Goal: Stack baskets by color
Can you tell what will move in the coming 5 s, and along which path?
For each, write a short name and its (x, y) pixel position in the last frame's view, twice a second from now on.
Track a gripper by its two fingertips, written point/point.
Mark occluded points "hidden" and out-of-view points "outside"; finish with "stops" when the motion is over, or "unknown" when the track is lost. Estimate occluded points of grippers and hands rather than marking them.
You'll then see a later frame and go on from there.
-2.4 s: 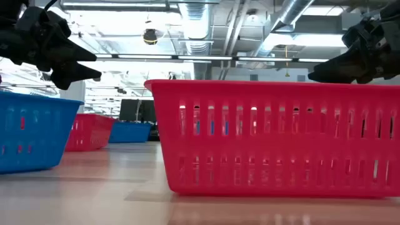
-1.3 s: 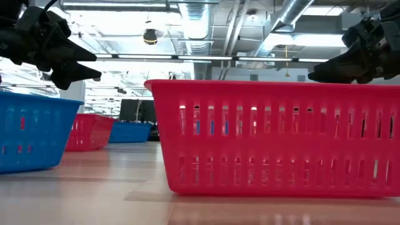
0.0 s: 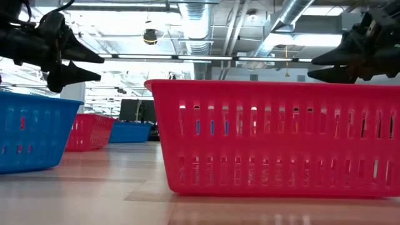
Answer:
robot's left gripper: (101, 77)/(105, 63) (101, 75)/(106, 58) (106, 18)/outside (101, 18)/outside (104, 29)/(108, 7) (104, 29)/(109, 8) (107, 32)/(113, 13) (109, 35)/(114, 17) stops
robot's right gripper: (310, 62)/(306, 76) (307, 55)/(304, 68) (296, 20)/(297, 31) (293, 35)/(297, 40) (332, 62)/(342, 64) (342, 73)/(354, 74) (336, 84)/(353, 81) (327, 124)/(345, 122) (321, 136)/(333, 135) (323, 136)/(324, 136) (299, 80)/(299, 80)

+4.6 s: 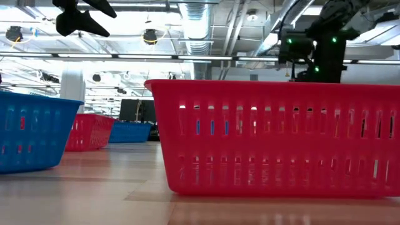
small orange basket: hidden (309, 74) (374, 35) hidden hidden hidden hidden hidden hidden hidden hidden
robot's right gripper: (315, 130)/(316, 130) (306, 68)/(306, 68) (356, 28)/(356, 28) outside outside outside outside outside outside/(375, 76) outside outside

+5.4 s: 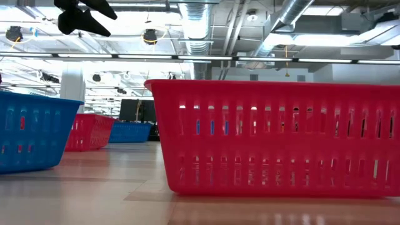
blue plastic basket: (31, 131) (31, 131) (31, 131) (31, 131) (31, 131) (31, 131) (32, 129) (39, 122) (65, 123) (139, 86) (199, 56)
robot's left gripper: (110, 35)/(117, 20) (111, 34)/(117, 19) (110, 35)/(117, 18) (107, 33)/(113, 13) (107, 33)/(113, 13) (106, 34)/(113, 14) stops
robot's right gripper: outside outside (315, 140)/(321, 138) (177, 27)/(186, 44) (93, 62)/(109, 80) (60, 89)/(83, 105) (61, 89)/(84, 104) (56, 122)/(81, 132) (77, 126)/(79, 127) (182, 42)/(182, 42) (193, 65)/(193, 66)

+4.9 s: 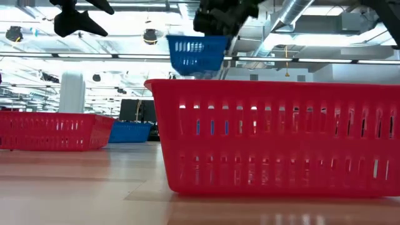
blue plastic basket: (198, 56) (203, 59) (206, 62) (203, 66) (202, 66) (202, 65) (202, 64) (202, 85) (203, 106) (204, 113) (204, 113)
robot's right gripper: (195, 64)/(195, 64) (194, 79)/(194, 80) (192, 81)/(192, 81) (189, 87)/(189, 87) (189, 86)/(189, 87) (188, 86)/(188, 86) (187, 84)/(187, 84) (185, 97)/(185, 98) (191, 113)/(190, 113) (194, 118)/(194, 119) (195, 119)/(194, 122)

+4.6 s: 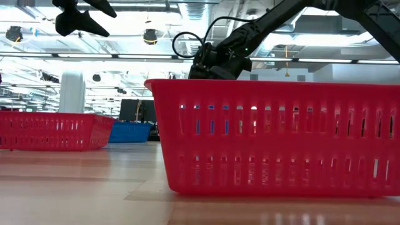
robot's left gripper: (109, 35)/(116, 18) (109, 35)/(116, 18) (109, 35)/(116, 18) (106, 45)/(115, 35) (104, 63)/(115, 59) (110, 86)/(121, 84) (113, 110)/(125, 111) (115, 119)/(126, 120) (130, 120)/(140, 114) (140, 104)/(149, 95) (119, 67)/(129, 60)
robot's right gripper: (194, 119)/(194, 120) (195, 118)/(194, 123) (194, 104)/(193, 110) (191, 84)/(190, 92) (186, 71)/(186, 80) (182, 69)/(182, 78) (183, 68)/(182, 77) (186, 69)/(185, 78) (187, 69)/(186, 79) (192, 69)/(190, 79) (182, 63)/(180, 73)

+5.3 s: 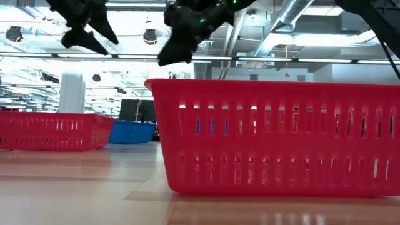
blue plastic basket: (131, 133) (131, 133) (131, 133) (133, 130) (139, 124) (145, 125) (138, 127) (133, 127) (146, 114) (166, 93) (185, 72)
robot's left gripper: (107, 54)/(117, 44) (97, 38)/(106, 26) (94, 41)/(103, 29) (93, 43)/(101, 31) stops
robot's right gripper: (156, 58)/(158, 64) (120, 75)/(126, 78) (114, 97)/(121, 100) (117, 115)/(124, 115) (144, 133)/(150, 132) (136, 111)/(143, 111) (131, 120)/(138, 119) (135, 126)/(136, 125) (142, 117)/(142, 117) (157, 75)/(157, 75) (201, 53)/(201, 53)

